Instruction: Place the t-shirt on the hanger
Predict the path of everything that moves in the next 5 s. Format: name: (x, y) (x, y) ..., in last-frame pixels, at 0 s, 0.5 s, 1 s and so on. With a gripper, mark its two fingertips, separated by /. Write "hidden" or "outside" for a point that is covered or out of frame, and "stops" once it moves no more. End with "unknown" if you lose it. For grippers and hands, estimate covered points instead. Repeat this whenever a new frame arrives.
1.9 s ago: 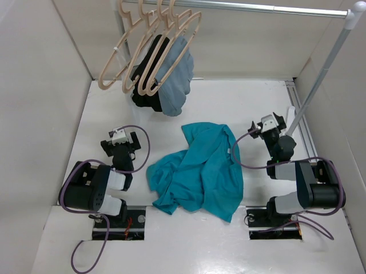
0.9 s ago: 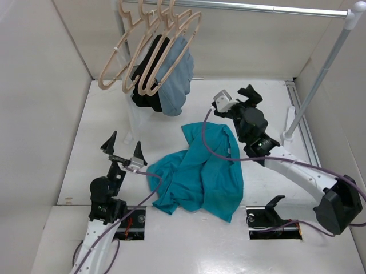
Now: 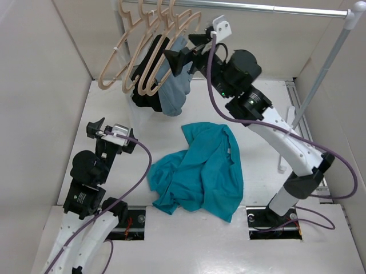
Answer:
beige plastic hanger: (173, 49) (173, 49) (174, 47) (171, 45) (180, 49) (195, 64) (213, 106) (229, 135) (235, 146) stops
robot's left gripper: (106, 117)/(132, 128) (108, 122)/(134, 132) (108, 123)/(134, 133) (108, 124)/(134, 134) (109, 124)/(135, 134) (128, 128)/(147, 141) (155, 133)/(166, 148) (192, 121)/(196, 144) (198, 151)/(198, 152) (199, 146)/(199, 147) (197, 143)/(197, 145)
robot's right gripper: (164, 49)/(187, 36) (158, 51)/(176, 47) (157, 52)/(168, 50) (166, 55)/(168, 54) (182, 59)/(184, 59) (201, 90)/(203, 89) (222, 124)/(223, 124) (233, 144)/(233, 144) (232, 158)/(232, 158) (225, 160)/(240, 152) (222, 153)/(236, 141)

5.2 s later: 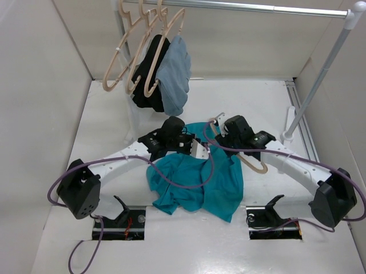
beige plastic hanger: (237, 146) (245, 143) (245, 144) (230, 149) (226, 151) (226, 153) (224, 155) (223, 157) (222, 156) (224, 154) (224, 151)
robot's left gripper: (197, 142)/(197, 143) (197, 116)/(202, 140) (188, 135)/(195, 157) (197, 122)/(200, 147) (212, 137)/(212, 139) (207, 138)/(206, 140) (205, 150)/(205, 151) (207, 152)/(206, 154) (208, 147)/(207, 148) (211, 143)/(210, 144) (211, 144)/(211, 145)
robot's right gripper: (225, 150)/(232, 144) (230, 144)/(236, 140) (229, 145)/(235, 141) (222, 158)/(223, 152) (218, 160)/(219, 154) (219, 147)/(225, 135) (216, 154)/(223, 134) (214, 154)/(220, 133) (206, 151)/(209, 141) (211, 146)/(215, 137) (220, 150)/(232, 131)

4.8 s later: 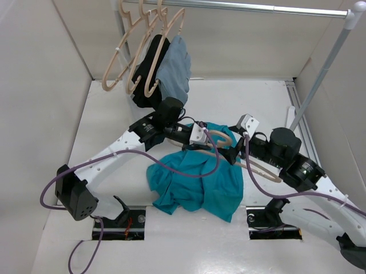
teal t-shirt: (199, 171) (199, 171) (199, 171) (199, 171) (199, 171) (195, 170) (183, 167) (176, 166) stops
beige plastic hanger: (225, 155) (222, 145) (219, 153) (235, 150) (247, 152) (246, 156) (239, 155) (233, 154) (235, 151) stops
robot's left gripper: (212, 146)/(212, 148) (210, 143)/(209, 145) (208, 144)/(207, 145) (210, 125)/(211, 149) (209, 146)/(208, 169) (196, 166)/(193, 173) (154, 161)/(153, 162) (183, 140)/(183, 148) (202, 132)/(206, 136) (196, 126)/(198, 127) (194, 122)/(198, 124)
robot's right gripper: (216, 147)/(228, 128) (227, 158)/(236, 142) (230, 152)/(231, 151) (237, 151)/(237, 150) (255, 153)/(256, 153) (251, 159)/(252, 158) (243, 157)/(243, 157) (239, 155)/(239, 155) (241, 153)/(242, 152) stops

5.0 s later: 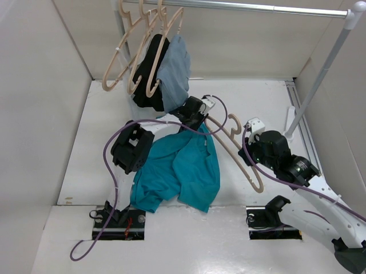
beige plastic hanger: (234, 151) (233, 151) (233, 151) (233, 152) (232, 153) (229, 155) (232, 156) (224, 155) (223, 155) (219, 146) (217, 144)
robot's left gripper: (194, 122)/(198, 124) (196, 125)/(199, 128) (196, 125)/(199, 128) (197, 125)/(199, 128) (199, 125)/(199, 125) (197, 123)/(198, 124) (197, 123)/(198, 124) (199, 122)/(199, 122) (198, 122)/(198, 122) (200, 122)/(201, 122) (203, 127)/(204, 128)
robot's right gripper: (238, 152)/(239, 152) (237, 152)/(238, 152) (237, 152)/(238, 152) (237, 152)/(238, 152) (236, 153)/(237, 153) (234, 156)/(235, 155) (237, 157)/(237, 157) (229, 158)/(230, 157) (228, 158)/(228, 157) (224, 147)/(224, 147) (221, 144)/(222, 144)

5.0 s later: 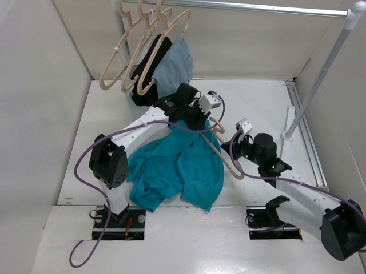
beige plastic hanger: (217, 144) (214, 141) (213, 145) (214, 150) (215, 151) (211, 145) (211, 144) (213, 138) (219, 119) (215, 116) (213, 116)
robot's left gripper: (203, 127)/(204, 128) (190, 118)/(192, 132) (201, 114)/(198, 133) (201, 127)/(196, 139) (198, 137)/(198, 139) (197, 124)/(194, 136) (198, 123)/(194, 138) (197, 133)/(196, 135) (197, 128)/(197, 129) (196, 128)/(196, 130) (194, 131)/(194, 132)
robot's right gripper: (221, 144)/(222, 144) (219, 142)/(220, 141) (220, 148)/(221, 147) (223, 152)/(223, 151) (223, 153)/(224, 153) (222, 150)/(223, 150) (223, 150)/(224, 150) (225, 147)/(228, 142) (241, 114)/(259, 106) (213, 151)/(227, 144) (210, 143)/(220, 141)

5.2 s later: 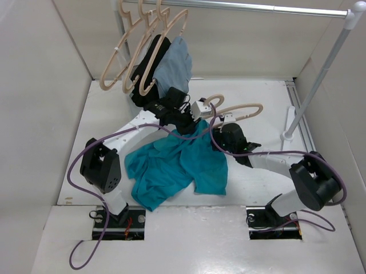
teal t-shirt: (177, 161) (180, 162) (190, 161) (201, 156) (204, 155) (204, 161) (206, 164) (205, 164) (212, 164) (223, 161) (232, 157)
beige plastic hanger: (213, 116) (210, 121) (204, 128) (202, 132) (203, 135) (202, 141) (204, 143) (206, 142) (219, 140) (236, 131) (247, 121)
robot's left gripper: (194, 131)/(195, 132) (191, 132)/(191, 133) (177, 139)/(177, 141) (173, 130)/(173, 131) (176, 134)/(176, 135) (181, 139)/(181, 140) (185, 137)/(184, 139) (185, 134)/(185, 135) (190, 120)/(190, 126) (183, 103)/(192, 123) (184, 101)/(196, 121)
robot's right gripper: (211, 142)/(217, 141) (228, 145)/(228, 145) (250, 138)/(250, 138) (257, 128)/(257, 128) (227, 127)/(227, 127) (230, 130)/(238, 118) (218, 155)/(223, 140) (218, 143)/(218, 143) (232, 143)/(232, 143) (243, 145)/(243, 144) (280, 95)/(281, 95)

